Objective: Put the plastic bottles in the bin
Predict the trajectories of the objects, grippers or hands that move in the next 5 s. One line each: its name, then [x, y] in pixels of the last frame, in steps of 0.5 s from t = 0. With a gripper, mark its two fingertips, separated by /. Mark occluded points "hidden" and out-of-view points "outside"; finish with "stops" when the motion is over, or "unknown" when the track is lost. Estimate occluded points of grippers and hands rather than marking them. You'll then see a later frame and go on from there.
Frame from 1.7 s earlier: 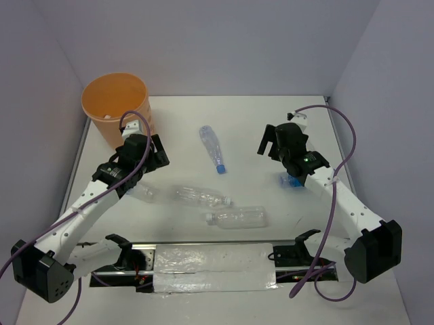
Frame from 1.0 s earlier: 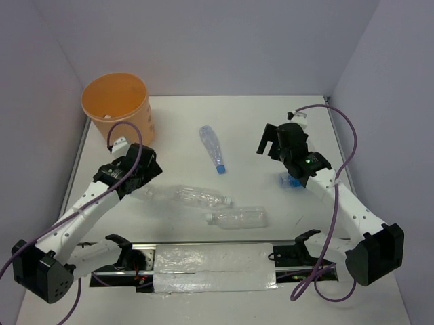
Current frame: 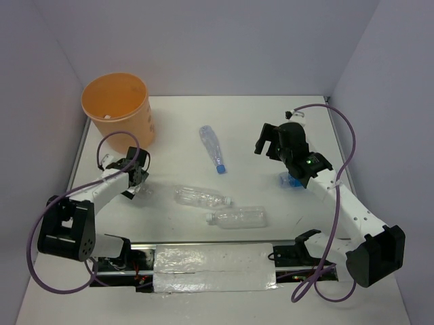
small bottle with blue label: [133, 185] [103, 152] [107, 97] [111, 77] [119, 100] hidden hidden [123, 110] [123, 110] hidden [123, 110]
slim bottle with blue cap: [212, 148] [212, 148] [212, 148] [212, 148] [212, 148] [212, 148] [213, 148] [213, 147] [195, 121] [134, 83] [114, 94]
robot's left gripper: [131, 193]/[140, 180] [105, 167]/[116, 153] [97, 105]/[114, 95] [103, 83]/[120, 76] [103, 91]/[124, 79] [133, 93]/[157, 84] [192, 140]/[213, 136] [203, 145]/[215, 142] [189, 107]/[200, 105] [115, 61]/[128, 57] [86, 73]/[97, 68]
robot's right gripper: [257, 144]/[280, 149] [259, 143]/[282, 149] [258, 141]/[281, 147] [258, 140]/[280, 146] [257, 141]/[280, 146] [260, 146]/[283, 152] [267, 142]/[290, 150] [267, 145]/[291, 152] [268, 145]/[292, 153] [266, 143]/[289, 150] [262, 143]/[285, 150]

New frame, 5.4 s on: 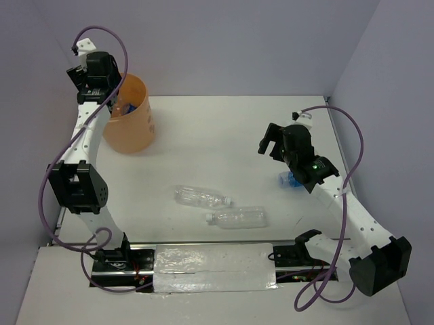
ribbed clear bottle with white cap: [201, 196] [201, 196] [201, 196] [202, 197] [200, 192] [179, 150] [145, 83] hidden [106, 114] stops
wide smooth clear bottle with white cap: [237, 217] [237, 217] [237, 217] [237, 218] [238, 223] [238, 224] [237, 216] [237, 209] [237, 206] [237, 210] [236, 214]
robot's left gripper: [86, 86]/[109, 75] [162, 137]/[184, 127] [175, 190]/[193, 176] [181, 199]/[198, 185] [187, 193]/[200, 183] [172, 149]/[182, 140] [105, 68]/[121, 62] [94, 85]/[116, 78] [154, 99]/[180, 104] [219, 175]/[234, 193] [231, 196]/[241, 216]
robot's right gripper: [261, 143]/[284, 149] [260, 142]/[283, 148] [260, 142]/[283, 148] [259, 142]/[282, 148] [259, 142]/[282, 148] [259, 142]/[282, 148] [257, 143]/[280, 149] [257, 142]/[279, 148] [259, 142]/[282, 148] [290, 137]/[313, 149] [296, 139]/[319, 151]

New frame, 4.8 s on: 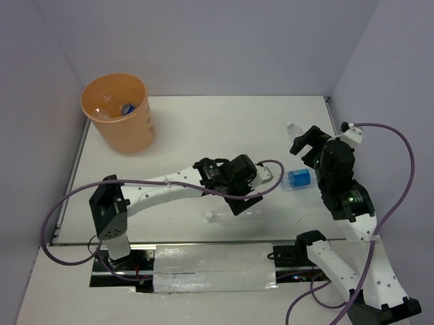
wide smooth clear bottle with white cap: [237, 213] [235, 214] [235, 214] [220, 173] [152, 95] [115, 85] hidden [121, 103] [121, 103] [121, 103] hidden
large bottle with blue label and blue cap: [308, 177] [308, 177] [308, 177] [308, 177] [308, 177] [308, 177] [308, 177] [308, 177] [307, 173] [312, 168] [294, 131]
robot's left gripper: [231, 189]/[243, 209] [231, 200]/[241, 220] [232, 205]/[239, 221] [220, 176]/[231, 189] [147, 71]/[169, 73] [88, 75]/[108, 68] [100, 97]/[124, 90] [154, 95]/[182, 96] [169, 103]/[195, 106] [170, 104]/[196, 108] [178, 93]/[203, 94]
robot's right gripper: [297, 138]/[320, 151] [295, 139]/[318, 151] [295, 139]/[318, 151] [294, 139]/[317, 151] [290, 137]/[312, 148] [285, 136]/[307, 147] [286, 145]/[308, 157] [298, 164]/[315, 181] [291, 165]/[303, 183] [296, 169]/[304, 182] [290, 139]/[301, 148]

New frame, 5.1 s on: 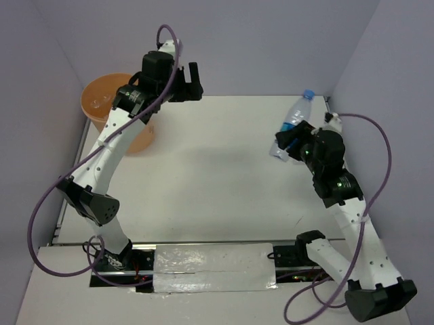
large bottle with blue label and blue cap: [292, 127] [238, 133] [234, 134] [233, 135] [231, 136] [190, 103] hidden [100, 100] [99, 98] [109, 100] [113, 101]
robot's left gripper: [178, 91]/[202, 90] [197, 107]/[214, 102] [209, 104]/[223, 99] [220, 108]/[233, 104] [226, 107]/[232, 105] [187, 76]/[196, 75] [62, 43]/[76, 36] [67, 74]/[78, 68] [86, 58]/[114, 49] [154, 79]/[180, 80] [103, 83]/[131, 74]
robot's right gripper: [278, 133]/[291, 141] [231, 147]/[244, 144] [227, 150]/[240, 146] [226, 151]/[239, 147] [224, 153]/[240, 148] [239, 137]/[262, 133] [251, 132]/[276, 132] [248, 134]/[273, 134] [280, 131]/[302, 143] [287, 140]/[306, 153] [284, 139]/[303, 152]

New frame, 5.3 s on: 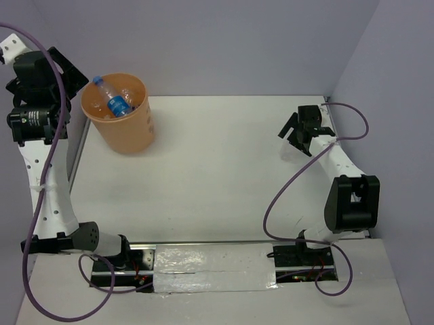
tall clear bottle with white cap: [293, 142] [295, 142] [296, 142] [252, 127] [210, 113] [204, 115] [196, 113] [158, 96] [115, 86] [121, 92] [125, 93]
robot's left gripper: [51, 94]/[76, 74] [95, 100]/[118, 87] [111, 96]/[134, 85] [137, 89]/[159, 82] [164, 87]/[182, 81] [188, 93]/[203, 86] [192, 94]/[199, 91] [129, 57]/[140, 54] [83, 50]/[93, 45] [95, 70]/[104, 65] [93, 72]/[116, 62]
robot's right gripper: [284, 137]/[303, 150] [289, 137]/[307, 150] [288, 144]/[297, 151] [243, 123]/[255, 126] [212, 128]/[223, 126] [206, 130]/[217, 127] [203, 133]/[219, 129] [225, 115]/[249, 110] [222, 121]/[246, 116] stops

